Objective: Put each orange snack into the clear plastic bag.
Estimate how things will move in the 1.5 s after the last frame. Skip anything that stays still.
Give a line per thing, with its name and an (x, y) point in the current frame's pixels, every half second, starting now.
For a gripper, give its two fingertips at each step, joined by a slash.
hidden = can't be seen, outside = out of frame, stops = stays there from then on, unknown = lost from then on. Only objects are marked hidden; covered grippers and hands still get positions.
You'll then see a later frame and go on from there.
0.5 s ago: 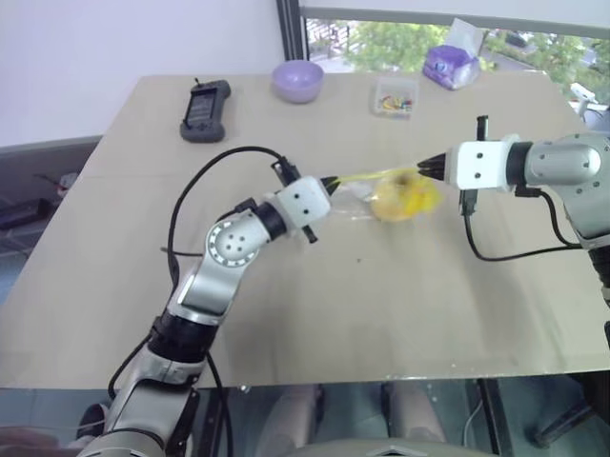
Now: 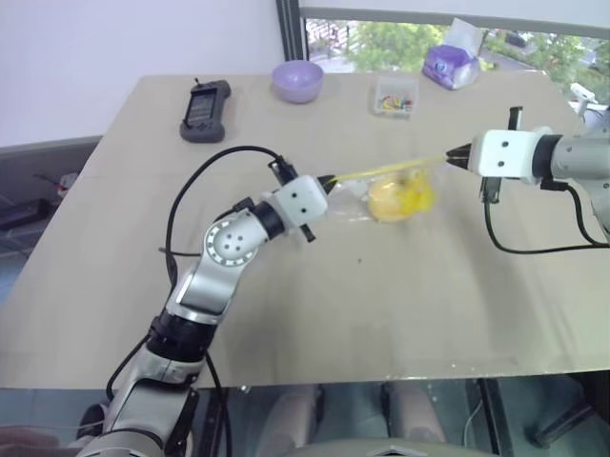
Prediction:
clear plastic bag with yellow zipper: (387, 191) (385, 139) (376, 212) (373, 235)
round orange wrapped snack: (399, 196) (401, 145) (389, 218) (383, 225)
left gripper: (335, 175)/(337, 180) (328, 111)/(332, 116) (324, 230)/(327, 235) (317, 240)/(328, 264)
right gripper: (446, 153)/(446, 160) (454, 87)/(452, 93) (438, 220)/(437, 226) (457, 224)/(449, 265)

